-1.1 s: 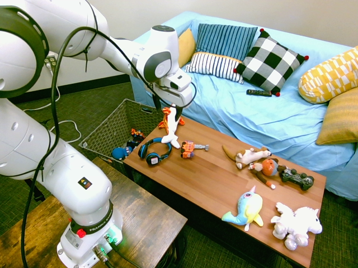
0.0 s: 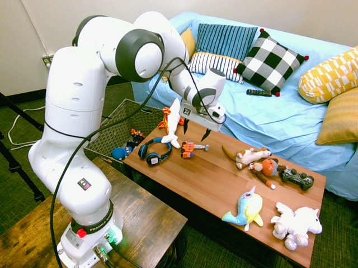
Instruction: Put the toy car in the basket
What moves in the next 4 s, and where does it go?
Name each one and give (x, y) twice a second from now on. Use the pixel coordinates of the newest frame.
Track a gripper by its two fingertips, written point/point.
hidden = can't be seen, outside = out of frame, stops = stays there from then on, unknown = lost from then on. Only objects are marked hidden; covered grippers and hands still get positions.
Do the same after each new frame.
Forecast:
orange toy truck: (191, 149) (191, 149) (191, 149) (192, 148) (193, 145) (190, 141) (169, 137) (148, 133) (133, 130)
gripper: (201, 140)/(187, 133) (199, 147)/(185, 141) (198, 150)/(184, 143) (197, 150)/(183, 143) (195, 148)/(187, 144) (191, 132)/(183, 129) (140, 110)/(132, 108) (131, 122)/(124, 121) (134, 117)/(126, 116)

